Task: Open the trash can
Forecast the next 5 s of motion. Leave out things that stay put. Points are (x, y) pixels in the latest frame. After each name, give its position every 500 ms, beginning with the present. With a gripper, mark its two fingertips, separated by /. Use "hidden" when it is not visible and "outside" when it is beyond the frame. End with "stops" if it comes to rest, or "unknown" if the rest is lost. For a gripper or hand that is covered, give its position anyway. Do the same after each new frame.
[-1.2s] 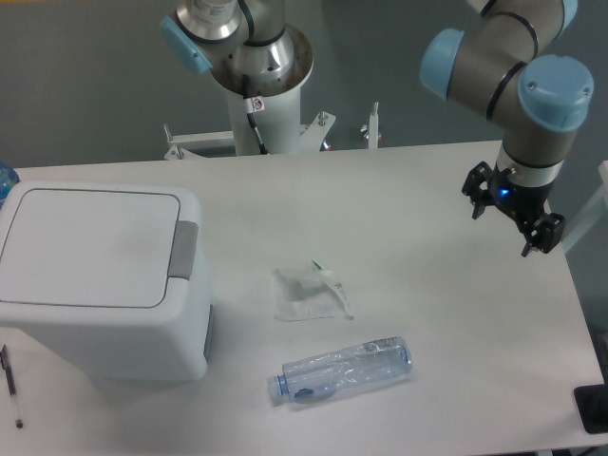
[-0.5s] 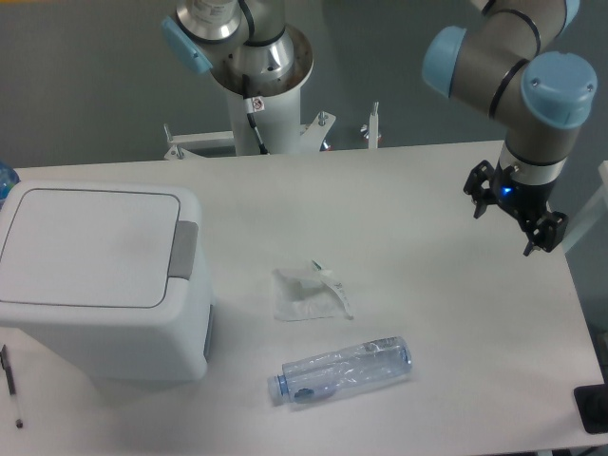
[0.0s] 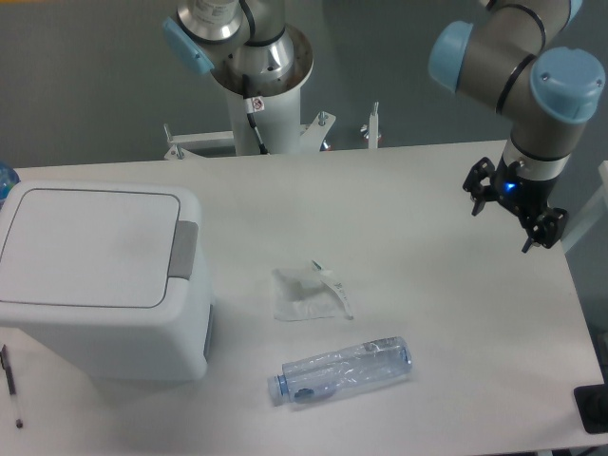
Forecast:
white trash can lid: (90, 247) (90, 247) (90, 247) (90, 247) (90, 247) (90, 247) (90, 247) (90, 247) (90, 247) (49, 226) (14, 215)
gripper: (527, 245)/(481, 211) (510, 253)/(459, 223) (495, 251)/(444, 222) (474, 254)/(422, 223) (409, 283)/(358, 249) (354, 293)/(294, 267) (289, 286)/(225, 261) (254, 275)/(187, 253) (256, 278)/(189, 257) stops

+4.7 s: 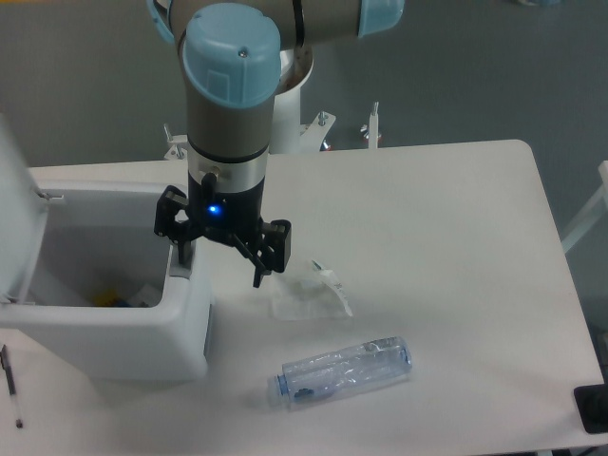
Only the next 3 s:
gripper: (256, 279)/(189, 258) (276, 278)/(206, 257) (403, 276)/(336, 253) (490, 267)/(430, 236) (540, 268)/(491, 231) (528, 272)/(481, 234) (525, 271)/(479, 233)

